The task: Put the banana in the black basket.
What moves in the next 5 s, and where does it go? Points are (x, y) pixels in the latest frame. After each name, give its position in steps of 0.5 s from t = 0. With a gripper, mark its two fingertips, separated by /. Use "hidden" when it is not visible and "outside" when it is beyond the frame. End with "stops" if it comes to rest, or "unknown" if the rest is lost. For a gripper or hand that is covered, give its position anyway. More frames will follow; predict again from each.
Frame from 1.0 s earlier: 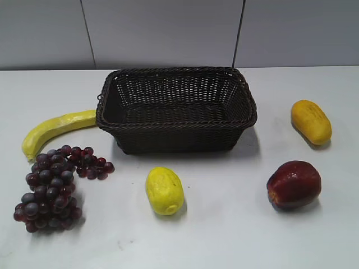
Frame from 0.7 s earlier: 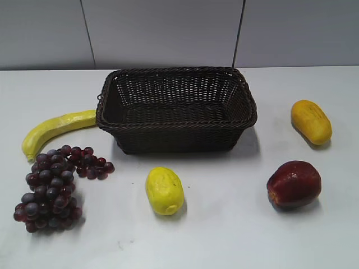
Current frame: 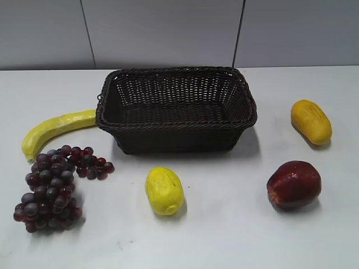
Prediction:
yellow banana: (57, 128) (57, 128) (57, 128) (57, 128) (57, 128) (57, 128) (57, 128) (56, 129) (52, 116) (42, 82) (62, 26)
robot's left gripper: outside outside outside outside outside outside/(13, 86) (47, 112)/(57, 127) (52, 129)/(61, 144) (44, 127)/(50, 135) (30, 91)/(37, 100) (47, 18)/(55, 29)

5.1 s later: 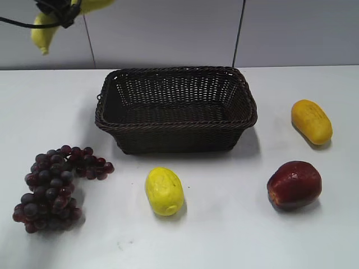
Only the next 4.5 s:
yellow banana: (68, 11) (146, 46) (154, 69) (161, 92) (169, 115) stops
robot's left gripper: (68, 16)/(75, 27) (142, 50)/(145, 61) (166, 83)/(169, 94) (162, 78)/(169, 97) (111, 9)/(123, 27) outside outside outside outside outside

